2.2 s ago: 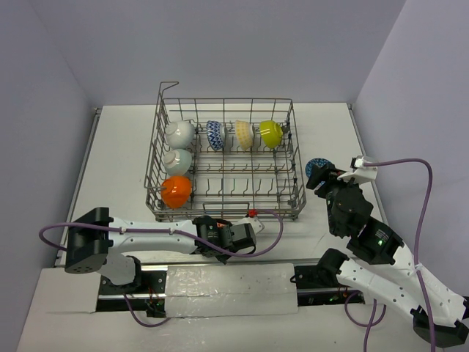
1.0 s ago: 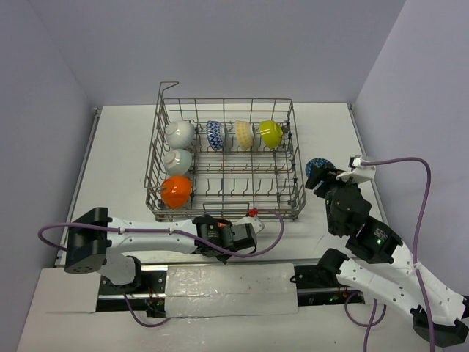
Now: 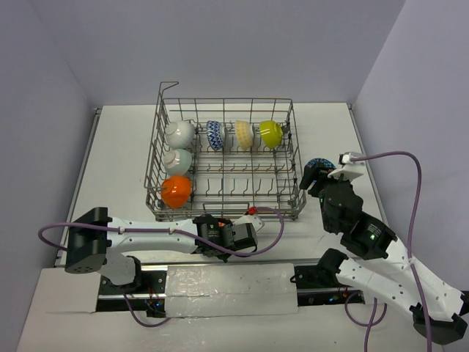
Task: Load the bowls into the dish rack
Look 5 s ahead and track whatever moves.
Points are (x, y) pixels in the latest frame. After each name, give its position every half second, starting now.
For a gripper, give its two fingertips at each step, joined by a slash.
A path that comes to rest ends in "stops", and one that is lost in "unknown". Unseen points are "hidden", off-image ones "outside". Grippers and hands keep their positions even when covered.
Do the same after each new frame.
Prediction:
white bowl with orange pattern: (214, 236) (216, 236) (216, 236) (216, 236) (216, 236) (216, 236) (216, 235) hidden hidden (226, 236) (234, 188)
robot's left gripper: (224, 246)/(225, 248) (224, 247)/(225, 249) (223, 246)/(226, 249) (224, 247)/(225, 249) (222, 244)/(227, 250) (223, 246)/(225, 247) (223, 245)/(223, 245) (227, 239)/(228, 239) (230, 242)/(231, 243) (235, 247)/(235, 247) (240, 198)/(240, 198)

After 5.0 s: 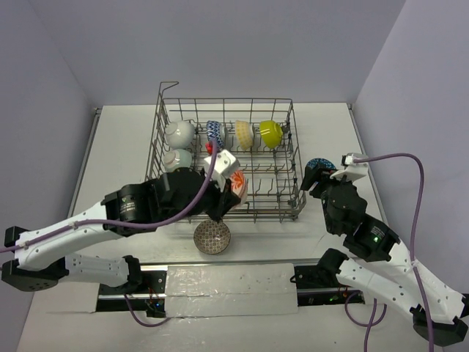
white bowl with orange pattern: (234, 188) (218, 164) (211, 158) (214, 162) (217, 165) (218, 165) (218, 164) (219, 165) stops
robot's left gripper: (240, 198)/(240, 198) (227, 147)/(228, 147) (218, 156)/(219, 156) (218, 157)/(218, 157) (219, 160)/(219, 159) (219, 159)/(219, 159) (217, 158)/(217, 158) (219, 159)/(220, 159) (220, 160)/(220, 160) stops

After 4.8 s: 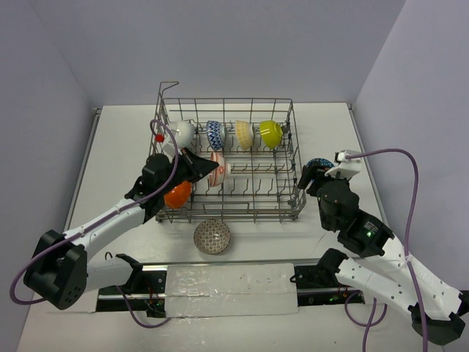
white bowl with orange pattern: (218, 169) (219, 168) (221, 167) (221, 166) (218, 167) (215, 171) (211, 175) (210, 178) stops
robot's left gripper: (216, 163)/(217, 163) (218, 163)/(219, 162) (220, 162)/(220, 162) (218, 160)/(218, 160) (216, 161)/(216, 160) (215, 160)/(216, 159) (215, 159)/(215, 159) (215, 159)/(215, 159) (207, 170)/(210, 169) (191, 164)/(200, 161) (202, 172)/(210, 167)
robot's right gripper: (304, 165)/(325, 169) (303, 166)/(324, 169) (302, 166)/(324, 169) (301, 166)/(323, 169) (298, 167)/(320, 169) (294, 167)/(316, 168) (293, 167)/(315, 168) (292, 168)/(314, 168) (270, 174)/(291, 169) (249, 171)/(269, 162) (263, 166)/(284, 157)

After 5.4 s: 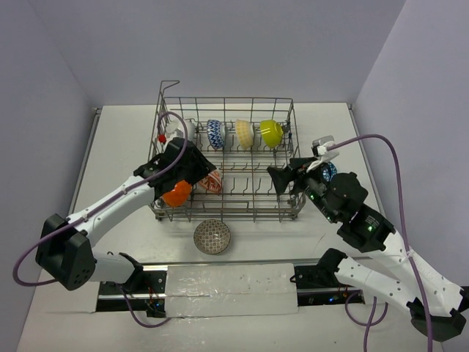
robot's left gripper: (207, 173)/(215, 167) (204, 180)/(212, 174) (208, 184)/(216, 178) (211, 182)/(218, 177) (212, 181)/(217, 178) (216, 173)/(220, 171) (213, 178)/(218, 174) (203, 179)/(208, 174) (201, 176)/(206, 170) (203, 177)/(208, 172) (209, 170)/(210, 168)
robot's right gripper: (268, 166)/(289, 158) (274, 164)/(296, 156) (275, 163)/(297, 156) (276, 164)/(298, 156) stops

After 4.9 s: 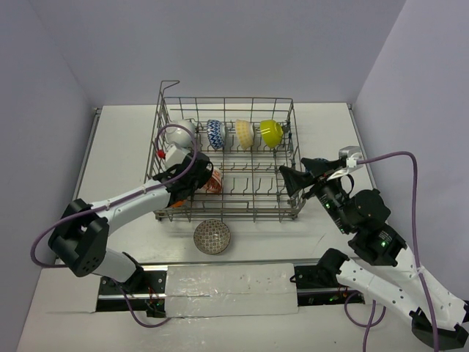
robot's left gripper: (206, 173)/(208, 171) (211, 169)/(212, 168) (213, 174)/(213, 173) (210, 175)/(210, 175) (210, 173)/(210, 173) (211, 172)/(211, 172) (210, 163)/(210, 163) (209, 162)/(209, 162) (204, 160)/(207, 156) (205, 166)/(208, 162) (205, 170)/(208, 166)
robot's right gripper: (279, 165)/(300, 157) (279, 165)/(300, 157) (280, 164)/(301, 157) (279, 163)/(300, 157) (276, 161)/(298, 156) (274, 158)/(297, 153) (274, 156)/(296, 152) (274, 156)/(296, 153) (277, 157)/(299, 153) (279, 158)/(301, 154) (281, 158)/(303, 154)

